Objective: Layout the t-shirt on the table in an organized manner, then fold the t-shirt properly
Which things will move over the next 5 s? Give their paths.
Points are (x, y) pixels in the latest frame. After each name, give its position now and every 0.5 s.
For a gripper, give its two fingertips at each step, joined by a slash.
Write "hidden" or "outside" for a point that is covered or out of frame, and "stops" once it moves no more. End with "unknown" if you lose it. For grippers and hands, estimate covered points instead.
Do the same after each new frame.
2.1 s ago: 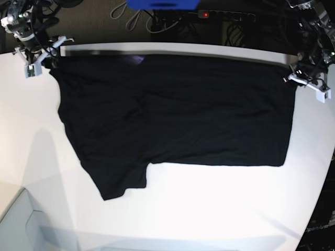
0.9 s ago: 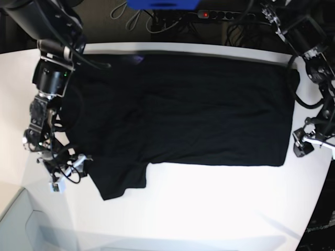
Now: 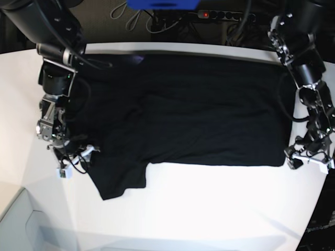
black t-shirt: (171, 114) (171, 114) (171, 114) (170, 114) (170, 111) (171, 105) (172, 98) (172, 92) (170, 86) (170, 85) (170, 84)
robot's left gripper: (309, 157)/(291, 168) (287, 159)/(267, 166) (290, 157)/(270, 165) (271, 164)/(270, 164) (268, 164)/(268, 165) (281, 165)/(281, 165) (287, 151)/(286, 152) (292, 119)/(292, 119) (291, 104)/(290, 104) (293, 92)/(282, 95) (294, 86)/(281, 90)
robot's right gripper: (92, 164)/(79, 163) (95, 163)/(82, 161) (95, 163)/(82, 161) (89, 162)/(87, 161) (80, 164)/(79, 164) (68, 168)/(66, 168) (67, 141)/(65, 141) (69, 109)/(67, 109) (76, 83)/(74, 83) (82, 80)/(75, 80) (60, 93)/(45, 91)

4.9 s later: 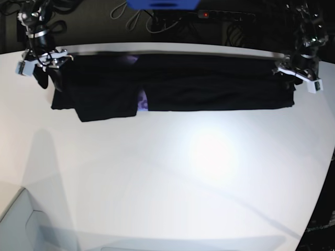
black t-shirt: (170, 84) (170, 84) (170, 84) (171, 84) (171, 83) (172, 83) (173, 83) (173, 83) (174, 83) (165, 86) (153, 88)
robot's left gripper: (294, 86)/(281, 90) (294, 86)/(281, 90) (294, 86)/(281, 90) (294, 88)/(282, 92) (294, 88)/(282, 92) (299, 87)/(277, 94) (310, 87)/(288, 97) (301, 93)/(278, 102) (289, 95)/(287, 96) (292, 121)/(290, 121) (227, 116)/(224, 116)
robot's right gripper: (63, 90)/(48, 88) (85, 121)/(69, 122) (94, 118)/(78, 120) (91, 118)/(90, 118) (73, 108)/(73, 108) (77, 92)/(77, 92) (81, 93)/(74, 93) (81, 93)/(75, 93) (81, 93)/(75, 93) (88, 93)/(81, 93) (93, 93)/(86, 93)

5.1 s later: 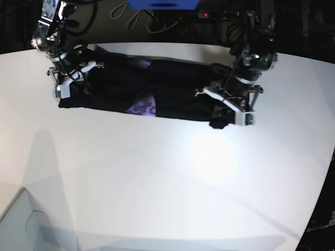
black t-shirt: (149, 88) (144, 88) (141, 88) (140, 88) (140, 88) (140, 88) (141, 88) (142, 88) (144, 88) stops
robot's left gripper: (217, 116)/(214, 117) (173, 114)/(170, 113) (157, 114)/(154, 114) (149, 113)/(145, 112) (159, 125)/(141, 121) (218, 111)/(206, 112) (220, 107)/(208, 107) (221, 105)/(209, 106) (226, 105)/(214, 106) stops
robot's right gripper: (93, 93)/(87, 93) (94, 94)/(87, 94) (94, 94)/(87, 94) (94, 94)/(87, 94) (93, 94)/(87, 94) (93, 96)/(86, 97) (83, 100)/(59, 100) (87, 89)/(65, 86) (97, 93)/(75, 91) (104, 95)/(81, 92) (106, 93)/(84, 92)

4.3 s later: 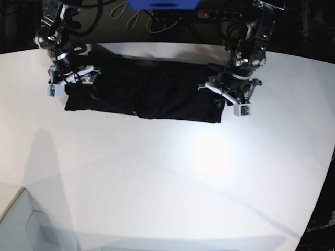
black t-shirt: (144, 88) (144, 88) (144, 88) (144, 88) (145, 87) (146, 87) (148, 86) (148, 86) (154, 93) (160, 99) (187, 101)
robot's left gripper: (226, 104)/(215, 105) (226, 104)/(215, 105) (226, 104)/(215, 105) (226, 104)/(215, 105) (226, 104)/(215, 105) (226, 104)/(215, 105) (225, 110)/(213, 111) (256, 101)/(245, 104) (242, 104)/(242, 104) (219, 106)/(219, 106) (219, 105)/(219, 105)
robot's right gripper: (100, 95)/(78, 92) (105, 94)/(82, 92) (107, 92)/(84, 91) (106, 91)/(84, 90) (101, 89)/(89, 88) (101, 88)/(90, 87) (99, 87)/(96, 87) (96, 92)/(94, 92) (95, 107)/(92, 107) (120, 111)/(117, 112) (186, 116)/(184, 118)

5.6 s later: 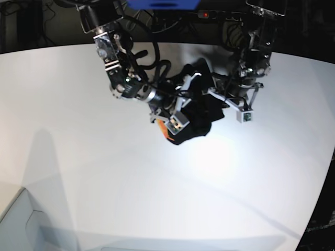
robot's left gripper: (222, 105)/(222, 105) (258, 95)/(258, 95) (273, 93)/(273, 93) (279, 92)/(279, 92) (278, 90)/(278, 90) (277, 89)/(277, 89) (277, 91)/(277, 91) (264, 97)/(264, 97) (243, 98)/(232, 102) (219, 99)/(201, 108) (211, 107)/(190, 115)
robot's right gripper: (204, 111)/(202, 113) (210, 103)/(195, 119) (217, 97)/(202, 115) (188, 117)/(170, 131) (182, 119)/(181, 120) (174, 123)/(174, 123) (171, 127)/(170, 127) (171, 135)/(170, 135) (169, 124)/(157, 132) (161, 127)/(147, 136) (162, 126)/(148, 136)

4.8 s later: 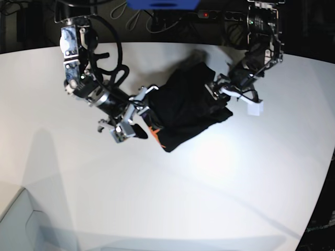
black t-shirt: (187, 108) (186, 108) (185, 110) (178, 116) (163, 119) (150, 124) (143, 127) stops
robot's left gripper: (219, 103)/(200, 113) (208, 107)/(191, 113) (201, 116)/(197, 117) (208, 127)/(204, 125) (167, 137)/(166, 132) (143, 142)/(144, 136) (136, 173)/(138, 151) (212, 209)/(202, 188) (303, 152)/(286, 140) (309, 139)/(292, 128) (312, 124)/(294, 113)
robot's right gripper: (161, 127)/(147, 136) (162, 128)/(148, 137) (162, 120)/(148, 129) (154, 116)/(140, 125) (104, 115)/(90, 119) (82, 103)/(68, 104) (86, 104)/(71, 105) (114, 131)/(106, 134) (153, 111)/(151, 111) (152, 104)/(151, 104) (134, 117)/(132, 118)

